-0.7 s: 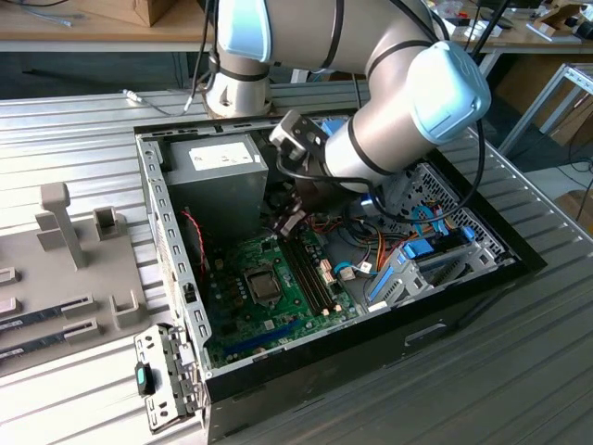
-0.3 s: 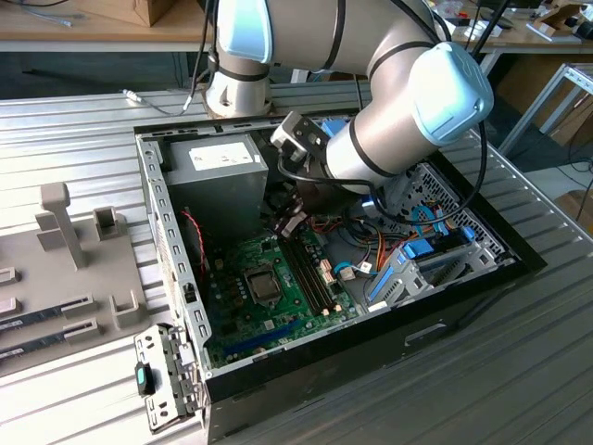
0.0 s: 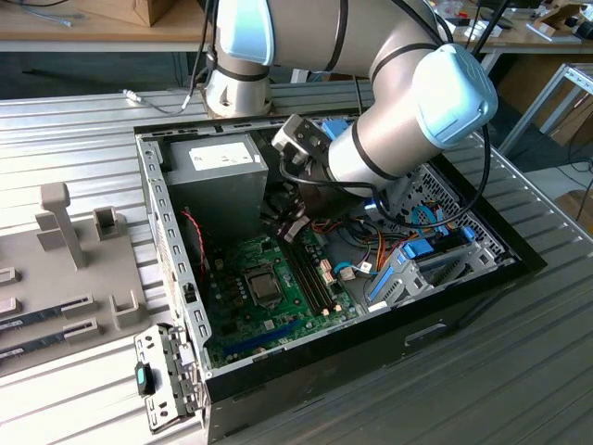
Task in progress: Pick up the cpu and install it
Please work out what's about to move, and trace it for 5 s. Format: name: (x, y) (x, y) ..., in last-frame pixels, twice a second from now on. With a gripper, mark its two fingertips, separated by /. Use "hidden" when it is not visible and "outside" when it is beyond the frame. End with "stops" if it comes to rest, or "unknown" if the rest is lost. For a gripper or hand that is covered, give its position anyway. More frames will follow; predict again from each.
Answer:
gripper: (271, 231)/(271, 231) (272, 233)/(272, 234) (276, 245)/(276, 245) (281, 257)/(281, 258) (284, 264)/(284, 265) (283, 266)/(283, 267) (283, 271)/(283, 271) (284, 276)/(283, 276) (284, 280)/(283, 280) (285, 286)/(284, 286) (287, 287)/(287, 287)

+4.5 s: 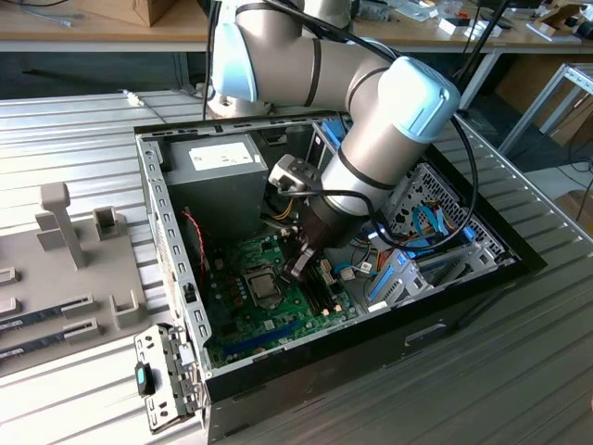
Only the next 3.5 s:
gripper: (285, 286)/(284, 286) (287, 287)/(287, 287) (289, 289)/(289, 289) (290, 289)/(290, 289) (290, 289)/(290, 289) (293, 283)/(293, 283) (295, 276)/(295, 276) (296, 271)/(296, 271)

